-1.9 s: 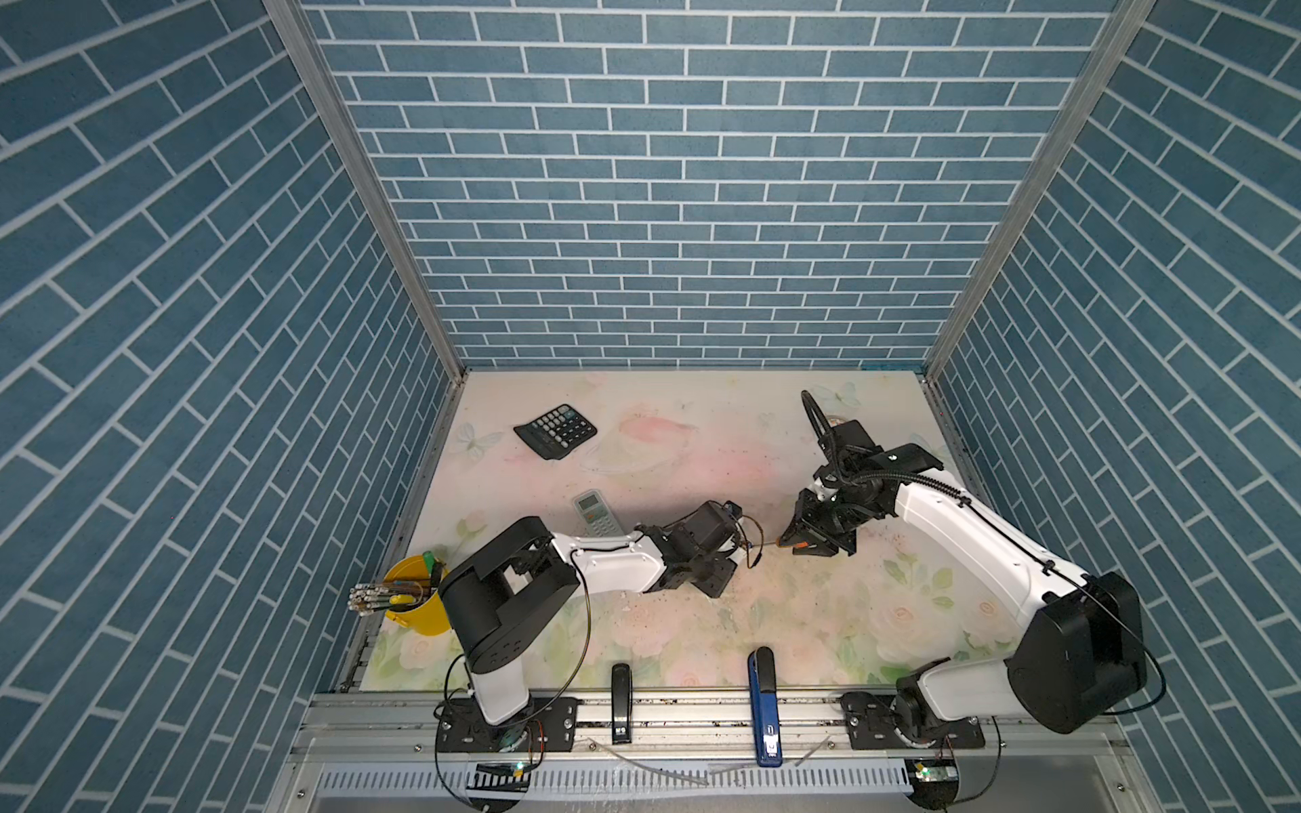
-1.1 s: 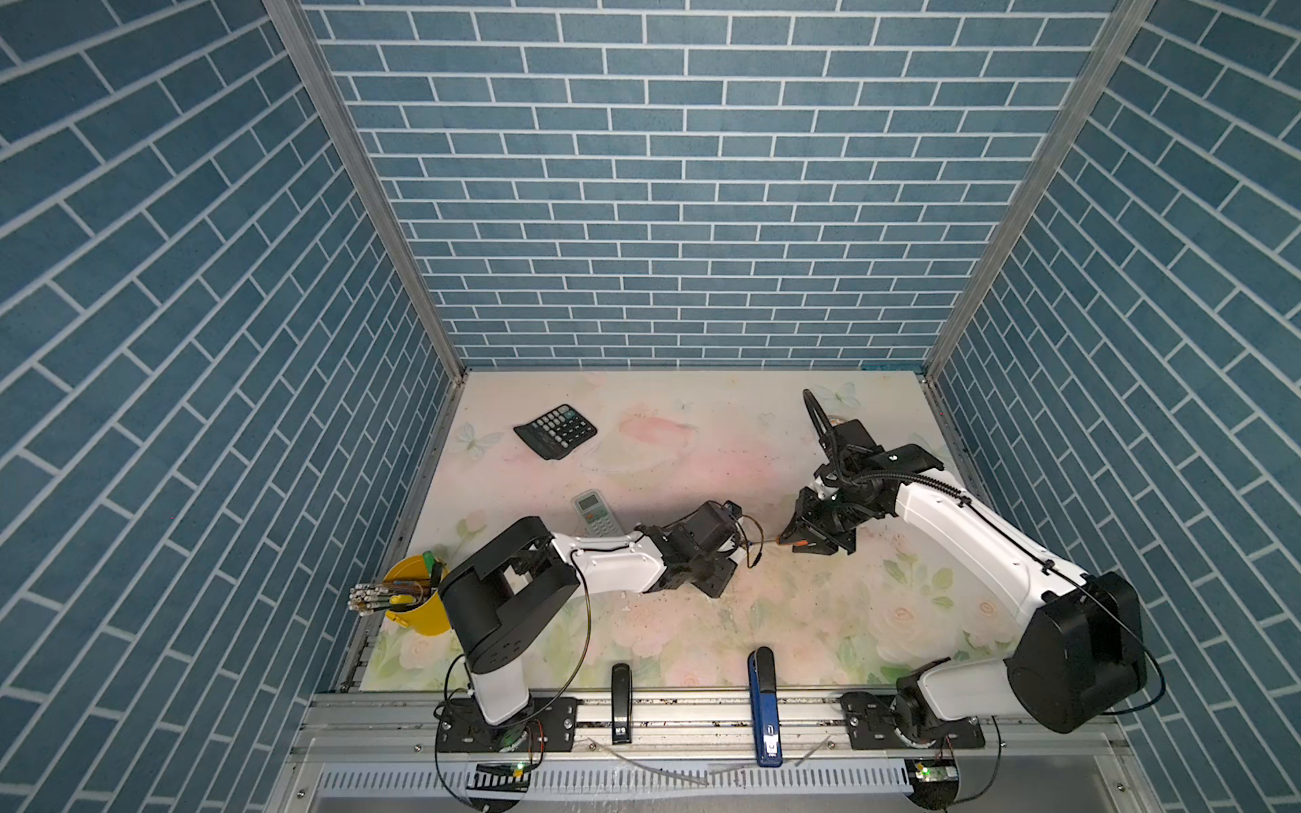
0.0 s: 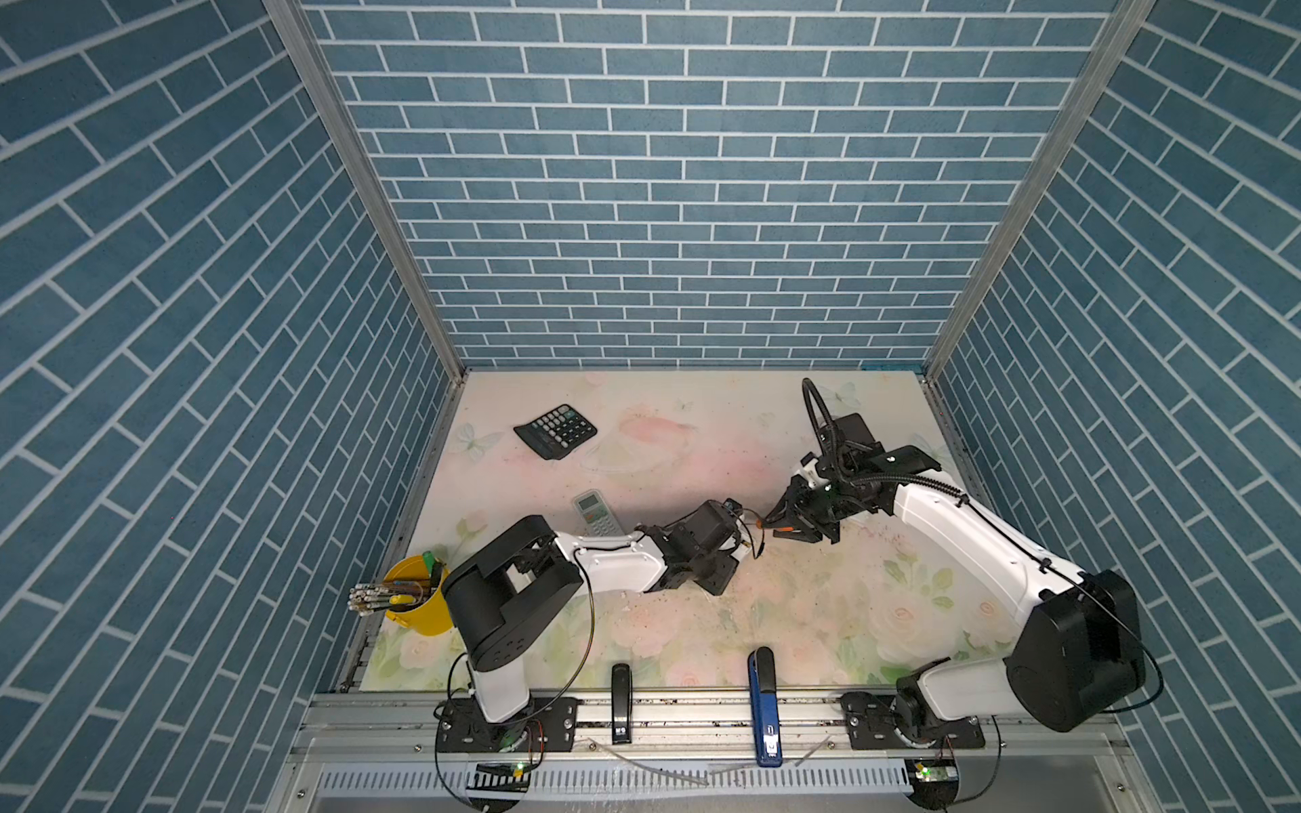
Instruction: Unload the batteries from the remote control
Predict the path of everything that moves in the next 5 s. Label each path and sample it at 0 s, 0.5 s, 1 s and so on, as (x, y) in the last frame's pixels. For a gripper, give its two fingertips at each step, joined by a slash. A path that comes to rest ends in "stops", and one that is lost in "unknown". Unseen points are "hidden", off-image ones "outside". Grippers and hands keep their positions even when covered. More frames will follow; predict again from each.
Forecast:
orange-handled screwdriver: (764, 524) (799, 516) (801, 522) (802, 528) (796, 538) (792, 543) (786, 547) (783, 544) (782, 534) (785, 516) (807, 486)
robot's right gripper: (765, 524)/(774, 532) (802, 520)/(812, 525) (811, 529)/(820, 532) (812, 534)/(821, 535) (803, 544)/(812, 545) (800, 550)/(808, 550) (792, 552)/(800, 554) (790, 548)/(797, 549) (784, 536)/(791, 537) (792, 521)/(799, 522) (812, 495)/(821, 495)

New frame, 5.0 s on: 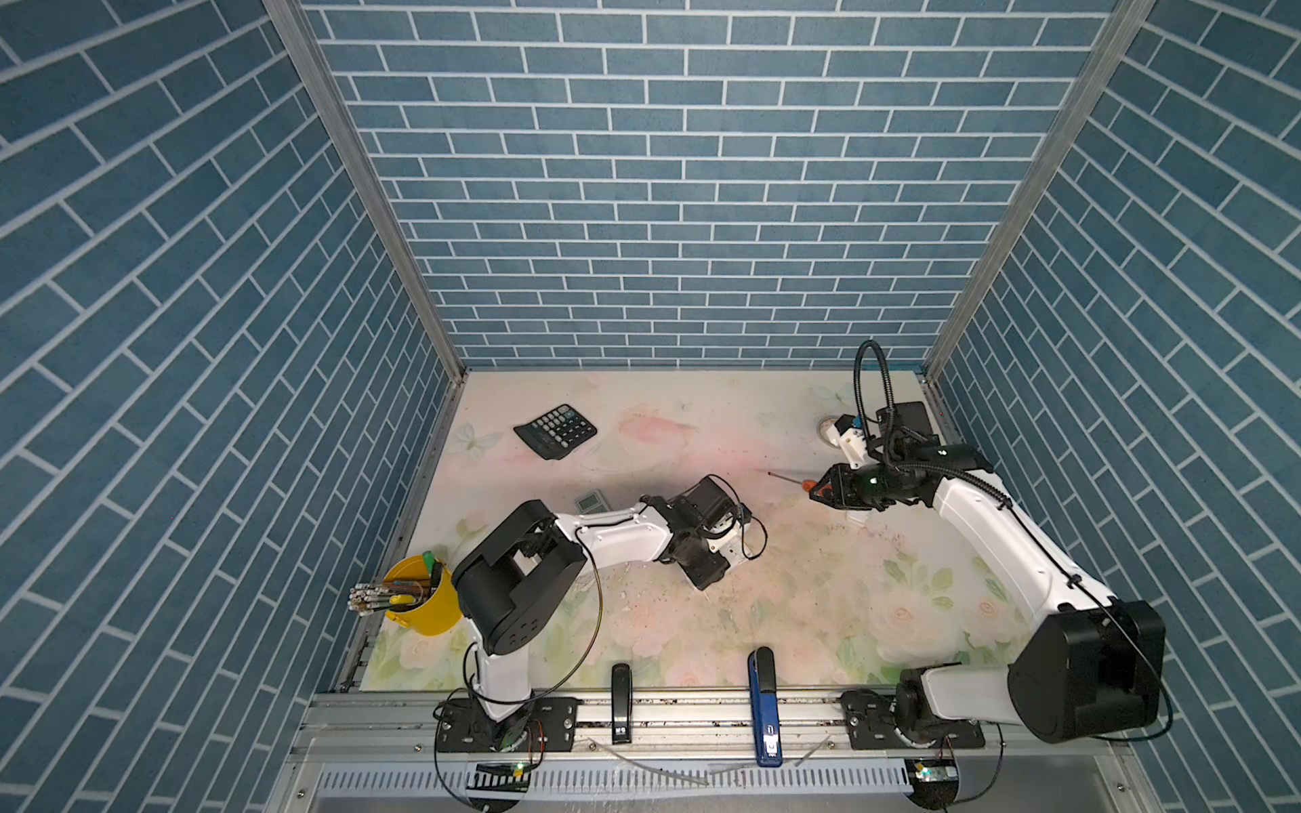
white remote control: (722, 559) (750, 528) (745, 513) (697, 465) (665, 457) (651, 459) stops
orange-handled screwdriver: (807, 486) (844, 470) (874, 476) (875, 476) (847, 479) (816, 481) (801, 482) (796, 491) (792, 503) stops
robot's left gripper: (704, 557)/(720, 577) (737, 524)/(757, 539) (742, 503)/(764, 516) (698, 449)/(722, 456) (643, 455)/(667, 458) (638, 461)/(662, 462) (640, 468)/(667, 467) (639, 475)/(667, 473) (634, 474)/(663, 471) (621, 475)/(654, 470) (582, 525)/(627, 514)
robot's right gripper: (812, 495)/(821, 495) (845, 482)/(857, 483) (880, 492)/(893, 493) (877, 492)/(890, 494) (848, 501)/(859, 502) (812, 494)/(823, 496) (799, 497)/(809, 498) (794, 499)/(804, 499) (790, 524)/(807, 525) (793, 529)/(814, 529) (800, 493)/(823, 492)

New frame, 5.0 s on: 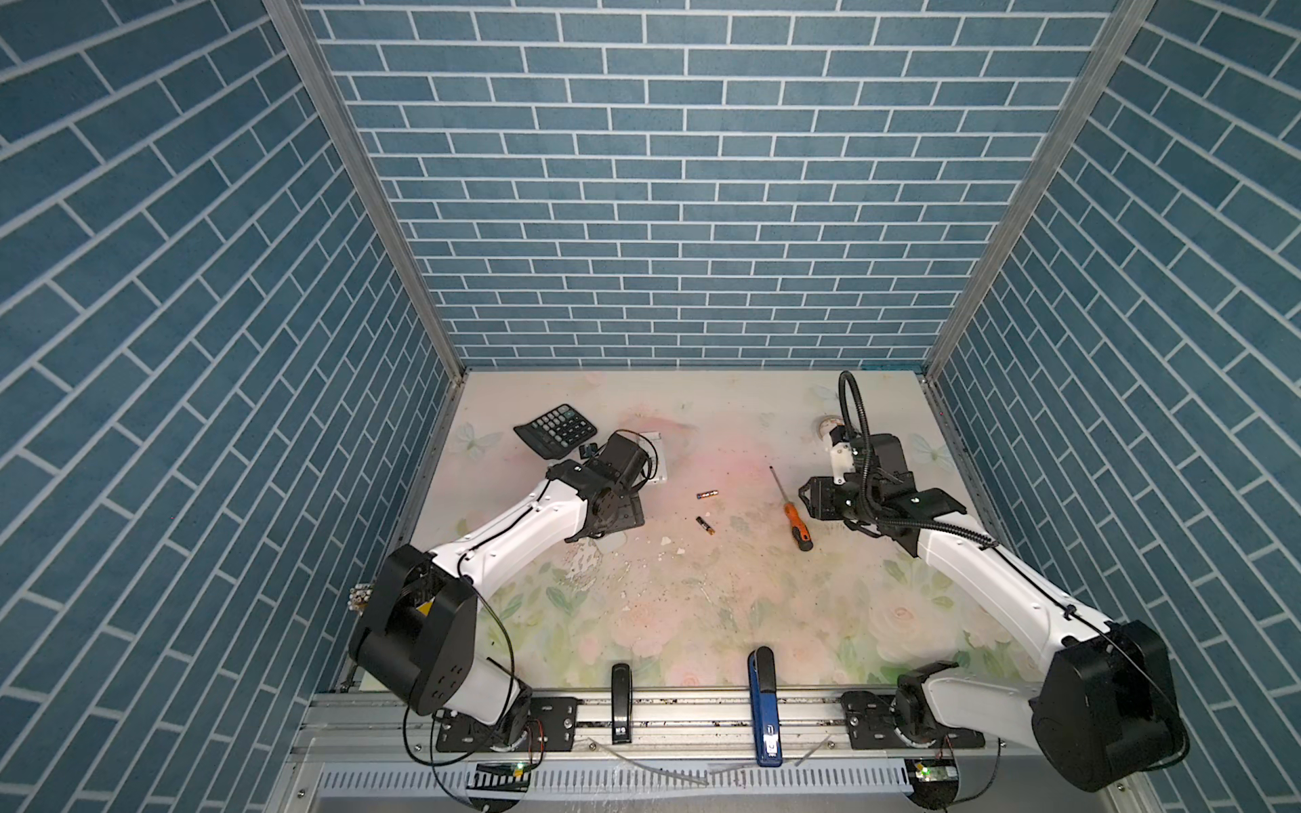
grey remote with display: (600, 518) (600, 518) (601, 518) (602, 518) (624, 522) (640, 490) (647, 483) (653, 476) (657, 470) stops
robot's left gripper: (582, 525)/(627, 514) (586, 534)/(628, 522) (590, 523)/(620, 511) (592, 521)/(617, 511) (615, 519)/(639, 506) (633, 488)/(653, 472) (644, 475)/(663, 459) (650, 466)/(669, 450) (653, 465)/(672, 449) (650, 464)/(669, 448) (629, 461)/(655, 444)
robot's right gripper: (800, 493)/(823, 492) (799, 497)/(823, 495) (798, 494)/(821, 493) (797, 493)/(819, 492) (771, 489)/(786, 489) (725, 491)/(738, 489) (687, 483)/(702, 481) (671, 487)/(686, 485) (664, 483)/(674, 481) stops

